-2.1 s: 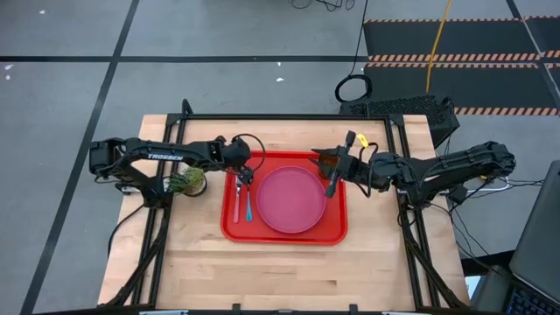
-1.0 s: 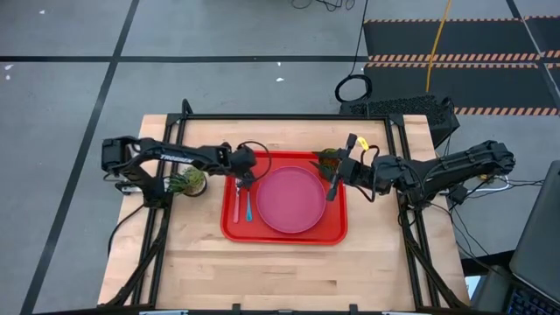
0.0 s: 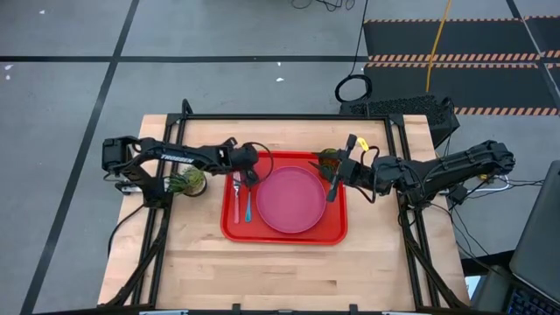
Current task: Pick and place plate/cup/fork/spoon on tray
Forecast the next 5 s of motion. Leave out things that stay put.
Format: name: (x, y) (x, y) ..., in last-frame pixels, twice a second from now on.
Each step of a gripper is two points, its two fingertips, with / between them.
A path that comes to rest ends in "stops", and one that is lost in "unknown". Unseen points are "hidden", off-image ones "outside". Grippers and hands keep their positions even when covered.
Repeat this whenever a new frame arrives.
robot's left gripper: (250, 159)/(251, 161) (251, 164)/(252, 167) (251, 162)/(252, 165) (252, 164)/(252, 166) (252, 163)/(252, 165) (251, 161)/(252, 163) (249, 167)/(250, 169) (248, 164)/(248, 166) (249, 182)/(250, 185) (238, 183)/(239, 186) (233, 191)/(233, 194)
robot's right gripper: (310, 161)/(313, 153) (310, 161)/(313, 153) (310, 161)/(313, 153) (310, 161)/(313, 153) (310, 161)/(313, 153) (310, 161)/(313, 153) (310, 163)/(313, 156) (311, 162)/(314, 154) (295, 169)/(296, 162) (262, 162)/(261, 155) (248, 179)/(245, 173)

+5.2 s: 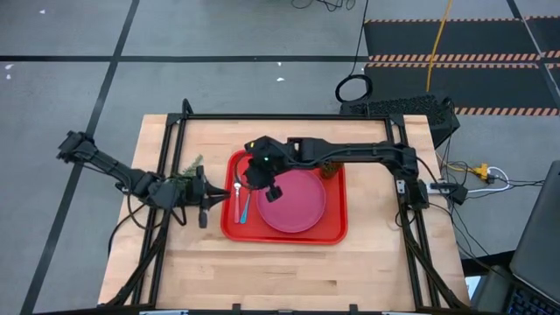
robot's left gripper: (231, 193)/(232, 196) (240, 198)/(241, 201) (239, 207)/(239, 210) (232, 213)/(232, 216) (239, 211)/(239, 214) (242, 209)/(241, 211) (242, 220)/(241, 222) (242, 217)/(241, 220) (242, 220)/(240, 222) (245, 220)/(243, 222) (247, 192)/(246, 195)
robot's right gripper: (246, 181)/(244, 175) (263, 164)/(263, 156) (309, 173)/(310, 166) (322, 168)/(324, 162) stops

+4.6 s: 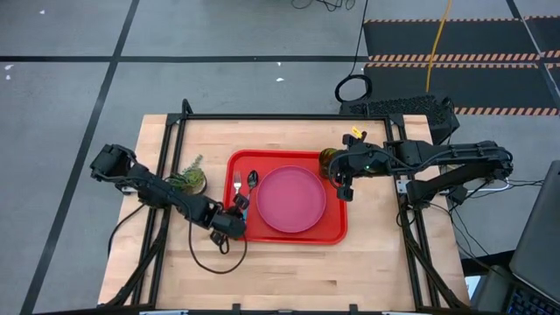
robot's left gripper: (245, 220)/(243, 222) (247, 186)/(247, 188) (252, 170)/(252, 173) (245, 165)/(245, 166) (248, 173)/(248, 173) (251, 167)/(251, 167) (252, 169)/(252, 170) stops
robot's right gripper: (322, 172)/(323, 166) (321, 172)/(322, 165) (321, 172)/(321, 165) (315, 169)/(316, 162) (310, 168)/(310, 160) stops

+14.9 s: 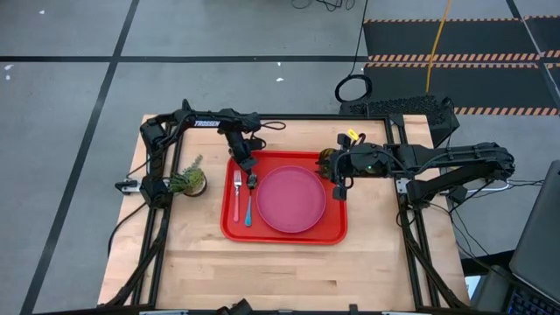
robot's left gripper: (250, 175)/(250, 175) (249, 173)/(249, 173) (249, 174)/(249, 175) (248, 174)/(249, 175) (248, 171)/(249, 172) (248, 156)/(249, 157) (254, 123)/(253, 126) (226, 143)/(227, 146) (221, 134)/(223, 136) (227, 153)/(227, 156) (218, 169)/(219, 169)
robot's right gripper: (314, 170)/(315, 163) (314, 171)/(315, 164) (314, 171)/(315, 164) (314, 171)/(315, 164) (314, 171)/(315, 164) (314, 170)/(315, 163) (321, 160)/(323, 153) (350, 164)/(351, 158) (345, 152)/(348, 146) (351, 173)/(352, 167) (358, 183)/(358, 178)

